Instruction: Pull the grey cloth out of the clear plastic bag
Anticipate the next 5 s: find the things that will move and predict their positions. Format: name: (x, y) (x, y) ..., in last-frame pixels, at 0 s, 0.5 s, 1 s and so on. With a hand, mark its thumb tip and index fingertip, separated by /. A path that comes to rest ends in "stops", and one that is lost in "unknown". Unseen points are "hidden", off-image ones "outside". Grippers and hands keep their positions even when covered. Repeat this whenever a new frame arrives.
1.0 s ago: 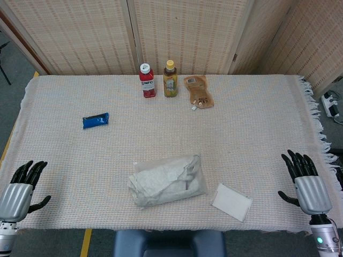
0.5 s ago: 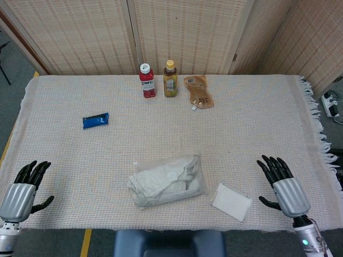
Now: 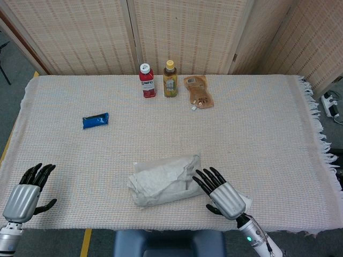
grey cloth: (166, 180) (165, 180) (161, 176) (154, 169) (150, 165) stops
clear plastic bag: (170, 179) (170, 179) (166, 175) (157, 166) (153, 162) stops
left robot hand: (56, 199)/(56, 165) (56, 199)/(55, 164) (56, 198)/(54, 164) (57, 199)/(57, 165) (73, 206)/(74, 178) (104, 219)/(105, 204) (126, 215)/(129, 206) (135, 210)/(138, 200) (137, 200)/(138, 192) (138, 199)/(139, 191) (139, 198)/(140, 193)
right robot hand: (206, 205)/(192, 177) (185, 201)/(170, 178) (177, 188)/(162, 165) (172, 172)/(160, 148) (187, 172)/(180, 145) (233, 187)/(232, 155) (252, 192)/(253, 159) (252, 192)/(251, 159) (254, 191)/(252, 158) stops

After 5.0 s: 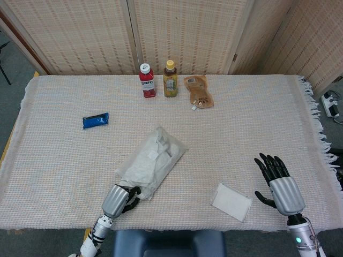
grey cloth: (150, 165) (149, 166) (146, 165) (145, 164) (145, 164) (144, 163) (144, 163) (143, 163) (144, 162) (144, 158) (127, 168)
clear plastic bag: (153, 162) (152, 163) (149, 162) (148, 162) (148, 162) (147, 162) (147, 162) (146, 161) (150, 159) (168, 150) (210, 148)
left robot hand: (139, 198)/(140, 193) (135, 199)/(135, 194) (124, 195)/(125, 190) (121, 193)/(122, 188) (121, 191)/(121, 186) (120, 188)/(121, 184) (119, 188)/(120, 183) (119, 187)/(120, 182) (114, 183)/(115, 179) (99, 174)/(99, 170) (77, 169)/(78, 165)
right robot hand: (255, 192)/(255, 158) (252, 192)/(250, 160) (231, 181)/(228, 156) (205, 170)/(206, 160) (192, 157)/(193, 153) (187, 160)/(186, 153) (182, 161)/(182, 154) (179, 158)/(181, 155) (185, 155)/(186, 152) (204, 149)/(205, 146) (245, 144)/(247, 141)

